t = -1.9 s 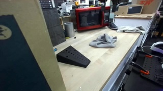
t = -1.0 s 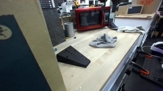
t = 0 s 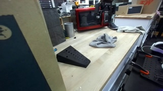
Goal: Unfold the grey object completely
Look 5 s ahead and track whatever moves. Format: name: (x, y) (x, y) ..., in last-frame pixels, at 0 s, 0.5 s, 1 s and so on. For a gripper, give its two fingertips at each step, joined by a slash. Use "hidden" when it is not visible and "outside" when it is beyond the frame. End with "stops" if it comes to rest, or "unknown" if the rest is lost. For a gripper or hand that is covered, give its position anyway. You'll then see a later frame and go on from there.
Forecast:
grey cloth: (104, 41) (104, 41) (104, 41) (104, 41) (104, 41) (104, 42) (104, 42) (104, 42) (103, 39) (102, 36) (100, 34)
gripper: (109, 22)/(99, 22) (109, 31)/(100, 34) (114, 34)/(105, 37) (113, 36)/(109, 38) (109, 37)/(109, 37) (110, 37)/(107, 38) (111, 38)/(106, 40) (108, 39)/(107, 39) (104, 29)/(104, 29) (103, 22)/(103, 22) (101, 16)/(100, 16)

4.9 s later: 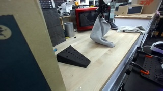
grey cloth: (101, 33) (100, 36) (99, 38) stops
gripper: (101, 17)/(101, 17) (100, 14)/(99, 14) (101, 10)/(94, 12) (108, 12)/(99, 14) (114, 16)/(105, 18) (116, 19)/(108, 22) (117, 24)/(109, 27) (114, 27)/(106, 29) (112, 30)/(104, 31) (112, 32)/(106, 33) (111, 33)/(109, 34)

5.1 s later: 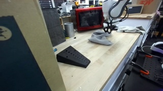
grey cloth: (100, 38) (100, 37) (110, 35) (118, 35) (120, 35) (120, 35) (120, 35) (120, 35) (120, 35) (120, 35) (118, 35)
gripper: (111, 33)/(109, 34) (111, 30)/(110, 30) (122, 23)/(121, 23) (138, 19)/(135, 20) (133, 14)/(124, 17) (119, 18)/(110, 21) (113, 25)/(105, 27) (111, 31)/(103, 33) (111, 34)/(106, 36) (106, 35)/(106, 35) (103, 33)/(103, 33)

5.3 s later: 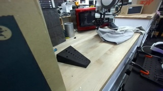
grey cloth: (115, 36) (106, 36) (103, 36) stops
gripper: (97, 29)/(97, 29) (91, 18)/(89, 18) (98, 14)/(91, 13) (107, 12)/(99, 12) (108, 13)/(99, 12) (108, 13)/(99, 13) (108, 21)/(99, 21) (110, 31)/(101, 31) (113, 38)/(104, 38) (113, 44)/(107, 45) (109, 44)/(108, 44)

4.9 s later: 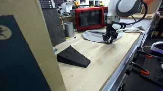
grey cloth: (103, 36) (103, 37) (103, 39) (104, 43) stops
gripper: (110, 44)/(108, 44) (110, 44)/(109, 44) (109, 47)/(108, 47) (106, 48)/(104, 49) (103, 38)/(96, 37) (103, 28)/(94, 26) (103, 26)/(95, 24) (104, 29)/(96, 27) (103, 30)/(95, 29) (101, 33)/(93, 32) (98, 35)/(94, 35)

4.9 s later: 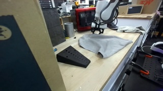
grey cloth: (104, 44) (104, 43) (105, 42) stops
gripper: (99, 35)/(94, 35) (96, 35)/(96, 35) (102, 31)/(101, 31) (103, 24)/(102, 24) (103, 15)/(97, 15) (105, 17)/(96, 16) (105, 18)/(97, 16) (105, 19)/(97, 17) (102, 26)/(94, 24) (95, 31)/(88, 28) (89, 34)/(86, 33)

